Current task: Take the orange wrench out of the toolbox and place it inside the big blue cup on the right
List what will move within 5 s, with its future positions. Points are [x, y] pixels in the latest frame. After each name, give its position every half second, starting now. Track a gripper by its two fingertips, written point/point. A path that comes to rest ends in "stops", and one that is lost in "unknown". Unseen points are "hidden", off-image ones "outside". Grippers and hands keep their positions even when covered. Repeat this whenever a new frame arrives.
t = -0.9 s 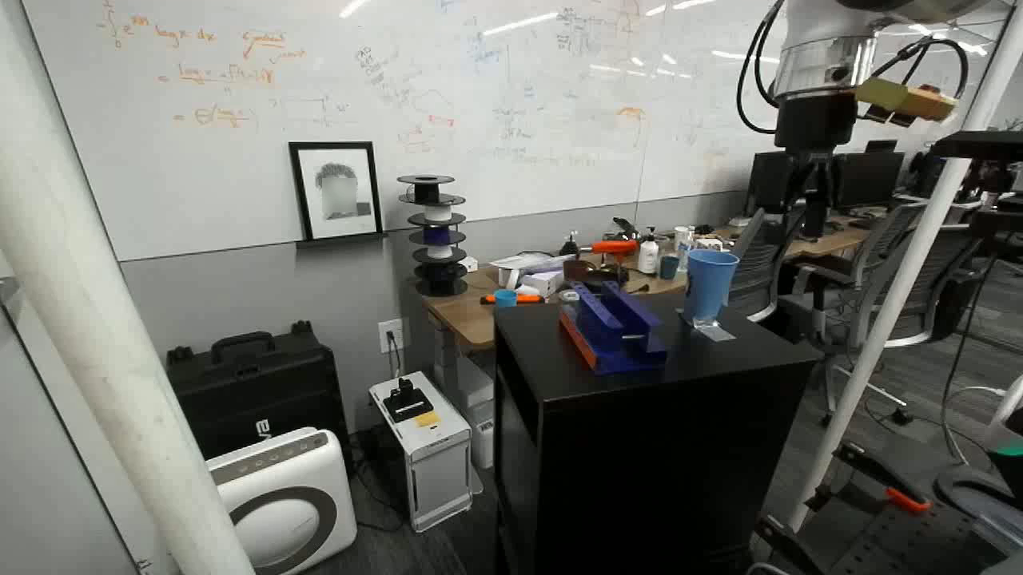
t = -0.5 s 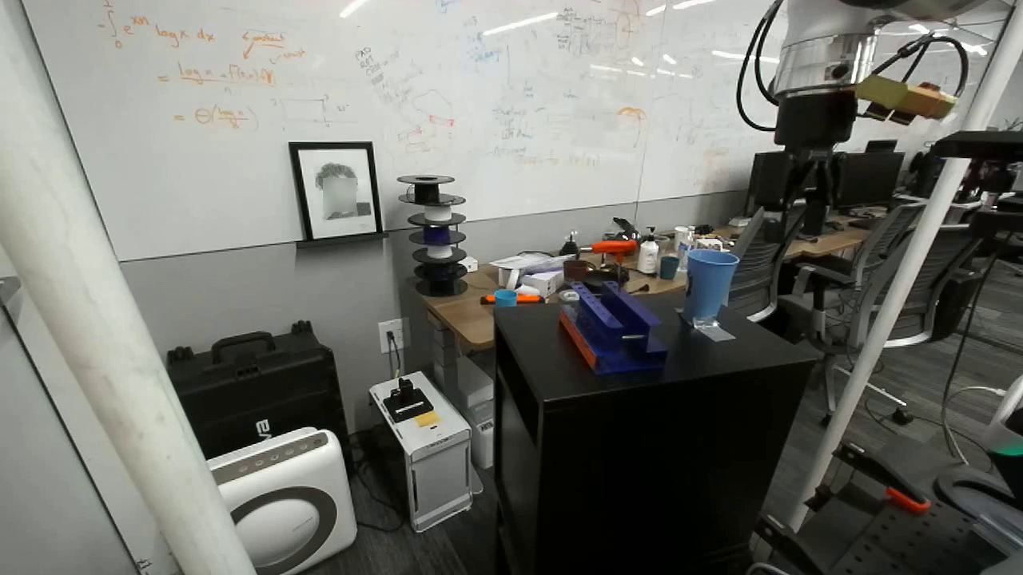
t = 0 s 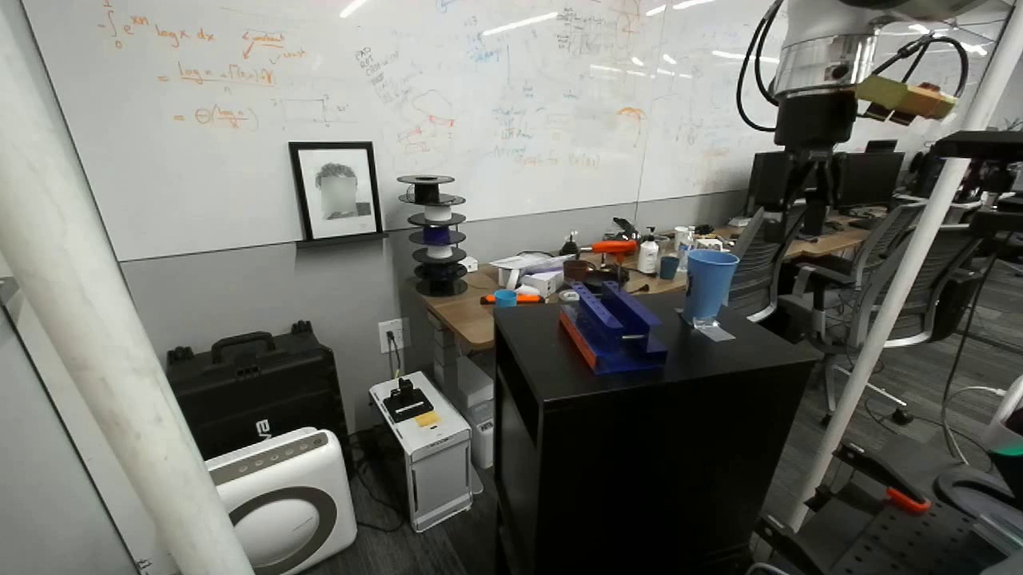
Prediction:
orange T-handle wrench: [615, 265] [615, 265] [615, 265] [615, 265] [615, 265] [615, 265] [617, 265] [623, 242] [632, 210] [682, 176] [707, 196]
gripper: [810, 238]/[774, 245] [788, 202]/[769, 215] [719, 183]/[721, 194] [642, 211]/[655, 221] [609, 229]/[623, 240] [600, 231]/[615, 243] [615, 257]/[622, 263] [623, 261]/[626, 264] [629, 220]/[631, 223] [690, 170]/[690, 173] [727, 192]/[726, 195]

